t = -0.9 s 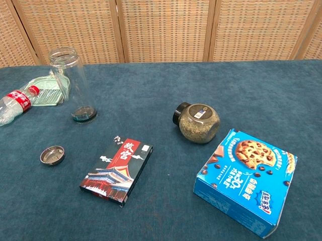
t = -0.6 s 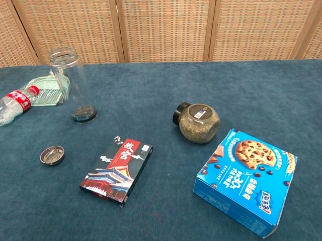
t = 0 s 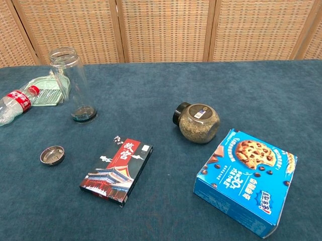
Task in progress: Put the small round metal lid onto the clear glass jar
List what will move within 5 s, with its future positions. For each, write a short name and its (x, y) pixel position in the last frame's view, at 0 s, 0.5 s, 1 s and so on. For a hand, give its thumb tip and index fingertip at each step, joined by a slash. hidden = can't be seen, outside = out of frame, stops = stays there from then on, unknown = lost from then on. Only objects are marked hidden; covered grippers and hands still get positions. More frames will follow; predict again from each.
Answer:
small round metal lid: (52, 156) (52, 156) (52, 156) (52, 156) (52, 156) (52, 156) (52, 156) (53, 156) (53, 153) (49, 135) (38, 91)
five-fingered robot hand: outside outside (0, 126)/(14, 114) (22, 141)/(35, 130) (37, 149)/(46, 140) (47, 151)/(56, 142) (51, 154)/(56, 147) (54, 152)/(56, 149) (53, 150)/(53, 148) (48, 130)/(48, 128) (36, 83)/(35, 80)

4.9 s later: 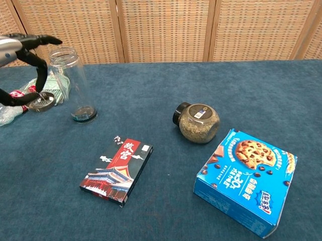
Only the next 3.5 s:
small round metal lid: (41, 102) (26, 47) (39, 42) (50, 42) (55, 46) (57, 49) (61, 54) (63, 57)
five-fingered robot hand: (39, 95)/(38, 92) (25, 36)/(24, 34) (38, 33)/(37, 30) (48, 34)/(47, 31) (54, 38)/(53, 36) (57, 41)/(56, 39) (59, 45)/(60, 43) (59, 44)/(67, 37)

